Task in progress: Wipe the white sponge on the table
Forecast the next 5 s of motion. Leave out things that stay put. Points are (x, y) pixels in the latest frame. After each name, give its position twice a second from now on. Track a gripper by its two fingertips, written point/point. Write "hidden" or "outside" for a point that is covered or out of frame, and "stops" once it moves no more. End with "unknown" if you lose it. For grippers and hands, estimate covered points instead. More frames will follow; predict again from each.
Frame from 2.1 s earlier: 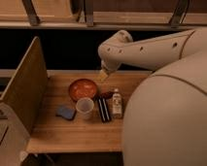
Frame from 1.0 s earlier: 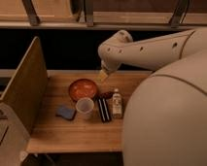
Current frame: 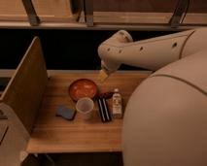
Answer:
robot's right gripper: (101, 81)/(115, 63) (83, 90)/(93, 70) (66, 107)/(71, 86) (65, 111)/(69, 90) (58, 120)/(61, 100) (60, 119)/(61, 101) (61, 119)/(61, 101) (60, 120)/(61, 103) (61, 121)/(63, 104) (62, 121)/(64, 106) (62, 117)/(63, 111)

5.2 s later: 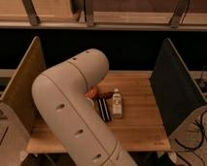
clear plastic cup: (85, 108) (85, 108) hidden hidden (85, 108) (85, 108) (85, 108) (85, 108) (86, 108) (89, 106) (89, 106)
robot's right gripper: (62, 115)/(62, 113) (59, 113)/(59, 112) (58, 118)/(58, 116) (59, 118)/(59, 117) (60, 116)/(60, 115) (60, 113)/(60, 111) (53, 118)/(52, 117) (57, 128)/(57, 126) (70, 119)/(70, 118) (70, 107)/(70, 106) (60, 106)/(60, 105)

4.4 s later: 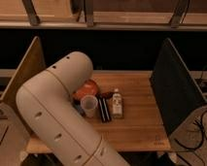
robot's right gripper: (72, 109)/(72, 107) (62, 106)/(62, 104) (59, 115)/(59, 114) (70, 121)/(70, 119) (70, 112)/(70, 111) (60, 109)/(59, 108) (55, 120)/(55, 119) (67, 119)/(66, 118) (67, 114)/(67, 113) (69, 112)/(68, 101) (66, 121)/(66, 103)

